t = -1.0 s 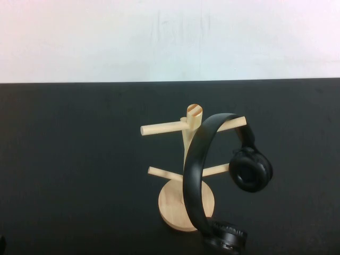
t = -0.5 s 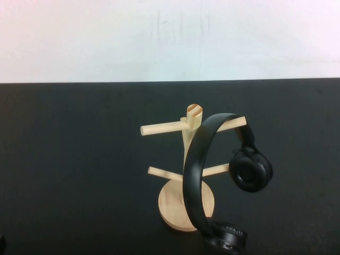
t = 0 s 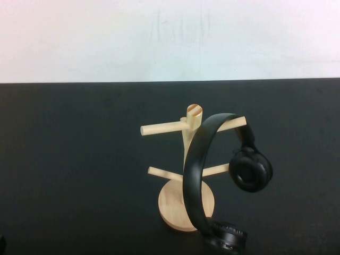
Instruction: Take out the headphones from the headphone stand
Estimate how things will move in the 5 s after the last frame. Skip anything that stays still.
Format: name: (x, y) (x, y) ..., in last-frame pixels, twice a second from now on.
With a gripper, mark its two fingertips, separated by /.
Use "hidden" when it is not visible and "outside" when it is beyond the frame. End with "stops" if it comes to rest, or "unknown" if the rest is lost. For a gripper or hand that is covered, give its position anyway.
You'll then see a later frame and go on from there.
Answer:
robot's right gripper: outside outside outside outside outside outside outside outside (331, 144)/(331, 144) (242, 189)/(250, 185) (188, 171)/(207, 167)

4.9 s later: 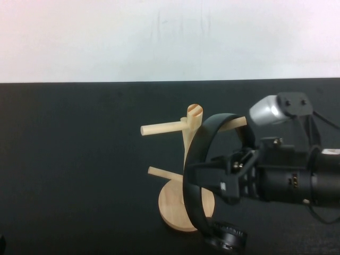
black headphones: (226, 182) (226, 164) (248, 143) (305, 177) (332, 204) (321, 214) (318, 212) stops
robot's right gripper: (192, 172)/(210, 167) (190, 164)/(193, 163) (213, 151)/(216, 150) outside (317, 190)/(322, 191) (293, 180)/(309, 183) outside outside outside outside outside

